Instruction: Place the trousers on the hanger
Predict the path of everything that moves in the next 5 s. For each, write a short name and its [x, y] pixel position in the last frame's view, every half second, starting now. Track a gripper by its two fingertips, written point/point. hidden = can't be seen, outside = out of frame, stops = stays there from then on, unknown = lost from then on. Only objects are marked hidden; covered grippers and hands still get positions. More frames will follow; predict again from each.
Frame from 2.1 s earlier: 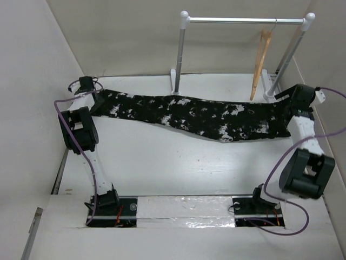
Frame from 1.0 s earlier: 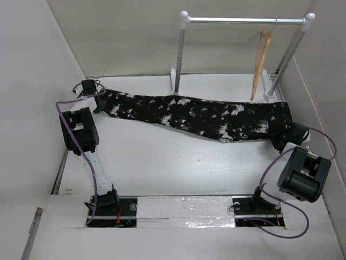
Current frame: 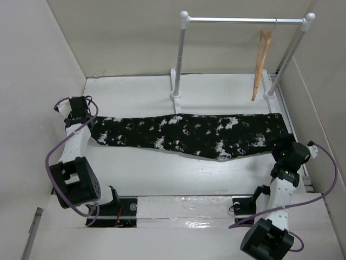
black and white patterned trousers: [199, 134] [195, 134] [192, 134] [187, 135] [184, 134] [186, 134] [195, 141] [169, 142] [165, 150] stops
wooden hanger: [262, 57] [261, 57] [262, 57] [262, 56] [263, 53] [263, 50] [262, 52] [259, 54] [259, 56] [257, 58] [259, 59]
robot's left gripper: [85, 127]/[89, 122] [149, 104]/[150, 104] [158, 126]/[159, 125] [175, 144]/[176, 144] [177, 155]/[178, 155] [216, 157]/[217, 157] [179, 132]/[186, 130] [110, 109]/[117, 105] [103, 122]/[111, 117] [158, 134]/[159, 134] [172, 131]/[174, 131]
robot's right gripper: [272, 137]/[279, 152] [276, 140]/[279, 154] [273, 133]/[273, 133] [246, 122]/[246, 122] [213, 107]/[213, 107] [221, 80]/[221, 80] [202, 83]/[202, 83] [145, 101]/[145, 101] [133, 156]/[145, 149] [219, 109]/[219, 109] [248, 61]/[264, 67]

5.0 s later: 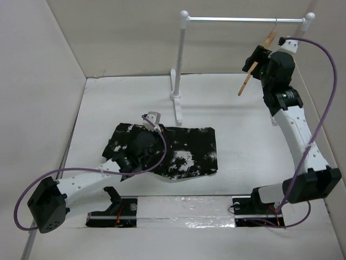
wooden hanger: [259, 60] [261, 56] [267, 53] [244, 92] [229, 118] [224, 125] [222, 125] [221, 131] [214, 142] [212, 148] [212, 150]
robot's left gripper: [173, 131]/[175, 131] [171, 132]/[173, 132] [170, 132]/[174, 132] [170, 131]/[178, 133] [208, 107]/[223, 111] [220, 112]/[234, 115] [227, 119]/[230, 119] [220, 128]/[222, 128] [210, 141]/[212, 140] [211, 147]/[213, 146] [210, 148]/[211, 147]
robot's right gripper: [249, 59]/[265, 65] [252, 76]/[253, 76] [260, 71]/[262, 72] [242, 110]/[244, 110] [225, 140]/[226, 140] [223, 141]/[225, 141] [220, 143]/[226, 143] [219, 146]/[232, 146] [226, 142]/[226, 142] [216, 141]/[220, 141] [209, 142]/[215, 143]

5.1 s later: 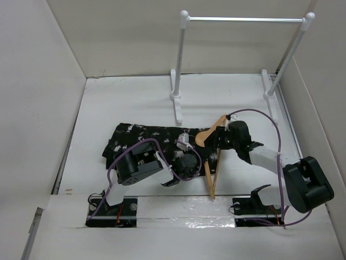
black and white patterned trousers: [165, 150] [166, 149] [175, 144] [189, 141] [189, 143] [190, 141] [193, 136] [195, 138] [202, 136] [210, 124] [232, 104]
wooden hanger: [211, 150] [210, 149] [202, 147] [188, 149] [187, 148] [189, 143] [194, 134] [195, 137] [196, 133] [209, 119] [230, 92]
robot's left gripper: [210, 148]/[211, 148] [209, 148]/[210, 148] [200, 146]/[202, 146] [186, 147]/[188, 146] [181, 144]/[184, 144] [189, 139]/[191, 139] [193, 132]/[196, 132] [195, 135]/[197, 135] [194, 127]/[198, 127] [176, 104]/[196, 105] [159, 124]/[173, 124]
robot's right gripper: [208, 142]/[216, 142] [210, 144]/[210, 144] [227, 136]/[227, 136] [236, 129]/[236, 129] [239, 135]/[239, 135] [226, 131]/[235, 133] [194, 160]/[197, 156] [179, 163]/[186, 158] [180, 157]/[182, 156] [186, 144]/[188, 144] [215, 96]/[216, 97]

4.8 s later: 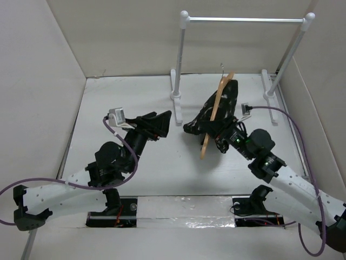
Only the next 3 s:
black and white patterned trousers: [217, 115] [249, 92] [241, 87] [245, 82] [247, 80] [243, 79] [240, 79]
wooden hanger: [217, 108] [244, 73] [245, 69] [247, 62] [247, 61] [244, 63] [245, 64]
robot's left gripper: [157, 112]/[172, 111] [160, 129]/[175, 129] [158, 130]/[173, 130] [160, 131]/[175, 132] [159, 131]/[175, 132] [156, 131]/[174, 131] [152, 130]/[173, 130]
robot's right gripper: [199, 121]/[200, 121] [224, 81]/[225, 82] [228, 73]/[229, 75] [234, 65]/[235, 67] [232, 68]/[232, 70] [238, 65]/[248, 72] [232, 120]/[244, 119]

